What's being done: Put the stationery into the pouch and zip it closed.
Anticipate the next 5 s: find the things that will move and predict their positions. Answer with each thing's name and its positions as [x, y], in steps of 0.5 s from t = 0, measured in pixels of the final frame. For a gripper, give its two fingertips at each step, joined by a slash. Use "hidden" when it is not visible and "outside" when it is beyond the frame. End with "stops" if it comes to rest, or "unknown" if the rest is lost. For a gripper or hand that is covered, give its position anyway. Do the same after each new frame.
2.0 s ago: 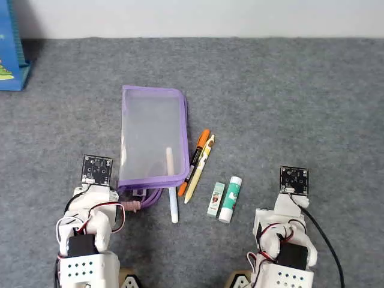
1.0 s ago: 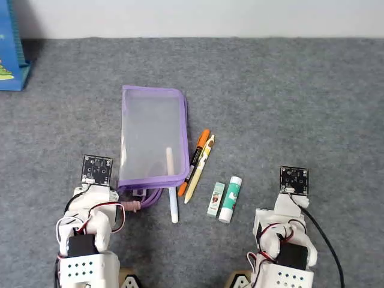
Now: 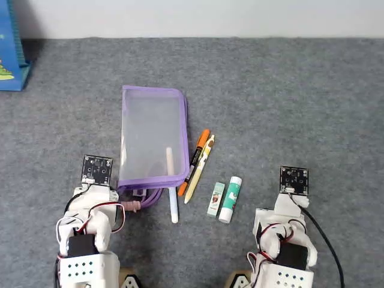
purple mesh zipper pouch: [154, 138] [154, 138] [154, 138] [154, 138] [152, 135] [146, 128] [141, 121] stops
left gripper: [106, 193]/[110, 194] [106, 193]/[110, 194] [106, 193]/[110, 194] [110, 193]/[114, 194] [110, 194]/[114, 195] [96, 196]/[100, 196] [81, 198]/[86, 197] [73, 200]/[77, 199] [69, 201]/[73, 200] [64, 203]/[69, 201] [67, 201]/[73, 199]
right gripper: [269, 211]/[273, 211] [262, 209]/[266, 209] [250, 195]/[254, 194] [232, 184]/[237, 180] [217, 180]/[222, 176] [196, 173]/[201, 168] [175, 166]/[180, 161] [162, 169]/[167, 162] [156, 179]/[159, 168] [149, 189]/[150, 174] [160, 189]/[162, 175]

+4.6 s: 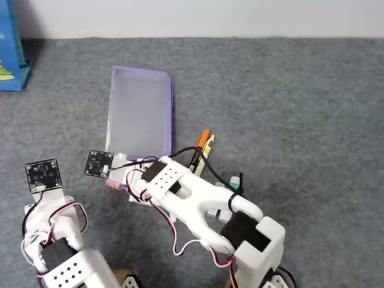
purple mesh zipper pouch: [140, 117] [143, 118] [146, 120] [149, 121] [149, 121] [149, 121] [149, 121] [159, 122] [162, 124] stops
left gripper: [64, 203]/[68, 202] [67, 201]/[74, 198] [71, 199]/[81, 194] [74, 197]/[86, 191] [74, 197]/[86, 191] [74, 197]/[86, 191] [74, 197]/[86, 191] [83, 191]/[112, 187] [96, 184]/[136, 181] [100, 180]/[140, 177] [105, 176]/[144, 173]
right gripper: [148, 191]/[149, 175] [163, 188]/[165, 175] [178, 185]/[181, 176] [187, 182]/[190, 174] [166, 183]/[173, 163] [160, 182]/[164, 164] [157, 179]/[159, 172] [166, 176]/[169, 170] [169, 174]/[172, 168] [168, 176]/[170, 170] [167, 178]/[169, 173]

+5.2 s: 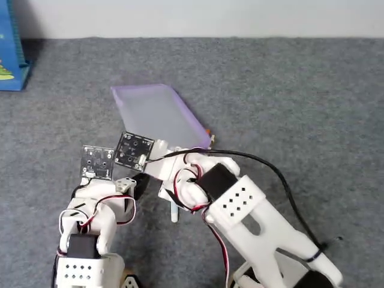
purple mesh zipper pouch: [162, 127] [160, 129] [157, 132] [153, 131] [163, 130] [167, 132] [160, 143] [151, 150] [144, 152] [136, 154] [133, 155]
left gripper: [107, 174]/[146, 172] [107, 168]/[129, 166] [108, 163]/[113, 161] [103, 161]/[108, 159] [102, 160]/[122, 159] [105, 156]/[130, 159] [108, 161]/[119, 164] [104, 166]/[109, 167] [97, 165]/[103, 167] [91, 165]/[97, 166] [88, 164]/[94, 166]
right gripper: [166, 179]/[169, 173] [174, 176]/[177, 170] [182, 172]/[185, 167] [194, 166]/[197, 161] [198, 168]/[201, 162] [198, 169]/[202, 163] [201, 173]/[219, 152] [207, 178]/[233, 153] [215, 183]/[239, 168] [222, 188]/[245, 184] [226, 188]/[246, 188]

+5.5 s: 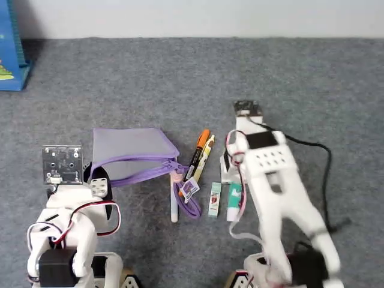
purple mesh zipper pouch: [133, 155] [135, 154] [138, 153] [141, 153] [144, 152] [146, 151] [140, 151] [136, 151] stops
green and white glue stick: [235, 197] [217, 177] [193, 159] [160, 145] [150, 138] hidden hidden hidden hidden hidden hidden
mint green eraser: [215, 200] [215, 200] [215, 200] hidden hidden hidden [215, 200] [215, 200] [216, 200] [217, 195] [199, 177]
left gripper: [88, 164]/[94, 166] [88, 156]/[94, 156] [90, 152]/[96, 151] [96, 153]/[102, 153] [103, 153]/[109, 153] [105, 153]/[111, 153] [95, 153]/[101, 154] [88, 154]/[94, 154] stops
right gripper: [229, 185]/[244, 185] [209, 160]/[226, 154] [185, 142]/[201, 131] [152, 133]/[167, 121] [139, 131]/[153, 119] [147, 135]/[167, 120] [183, 156]/[199, 143] [205, 179]/[222, 173] [209, 189]/[224, 188] [211, 184]/[224, 183] [187, 170]/[201, 162]

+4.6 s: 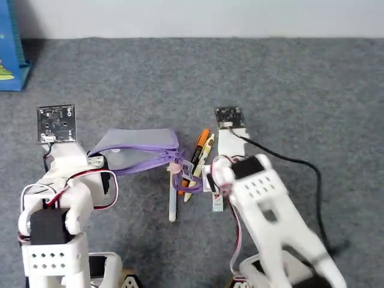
purple mesh zipper pouch: [136, 151] [136, 151] [136, 151] [136, 151] [133, 150] [129, 150] stops
mint green eraser: [218, 194] [194, 173] [142, 152] [121, 146] hidden hidden hidden hidden hidden hidden hidden
yellow pen: [200, 169] [200, 169] [200, 169] [200, 169] [200, 169] [200, 169] [200, 169] [200, 169] [200, 168] [212, 177] [216, 181]
left gripper: [88, 154]/[94, 154] [88, 154]/[94, 154] [88, 154]/[94, 154] [88, 154]/[94, 154] [88, 154]/[94, 154] [84, 155]/[90, 154] [78, 156]/[84, 155] [79, 158]/[85, 157] stops
right gripper: [212, 183]/[224, 182] [181, 166]/[195, 157] [131, 152]/[143, 137] [110, 147]/[122, 133] [127, 141]/[146, 120] [160, 152]/[179, 136] [197, 166]/[213, 160] [203, 157]/[218, 157] [205, 149]/[215, 152] [214, 153]/[222, 155] [213, 152]/[221, 153]

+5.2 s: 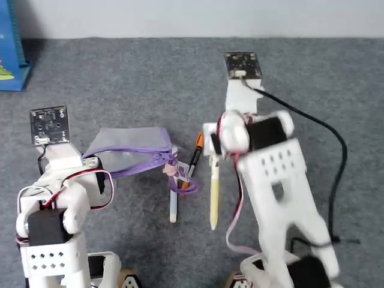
purple mesh zipper pouch: [129, 151] [129, 151] [129, 151] [129, 151] [129, 151] [129, 151] [130, 152] [130, 152] [130, 152] [123, 152] [117, 152]
yellow pen: [215, 181] [196, 192] [192, 200] [169, 179] [148, 149] [141, 145] [137, 148] [140, 152] [142, 156] hidden hidden
left gripper: [83, 157]/[89, 156] [83, 157]/[89, 156] [83, 157]/[89, 156] [83, 157]/[89, 156] [83, 157]/[89, 156] [84, 157]/[90, 156] [85, 158]/[91, 157] [85, 158]/[91, 157] [85, 158]/[91, 157] [77, 160]/[82, 159] [70, 161]/[76, 160]
right gripper: [210, 151]/[218, 151] [185, 156]/[194, 150] [184, 173]/[195, 166] [167, 161]/[179, 152] [148, 141]/[162, 131] [139, 142]/[151, 132] [137, 150]/[145, 141] [146, 157]/[153, 149] [156, 163]/[161, 157] [163, 163]/[167, 157] [187, 158]/[191, 149]

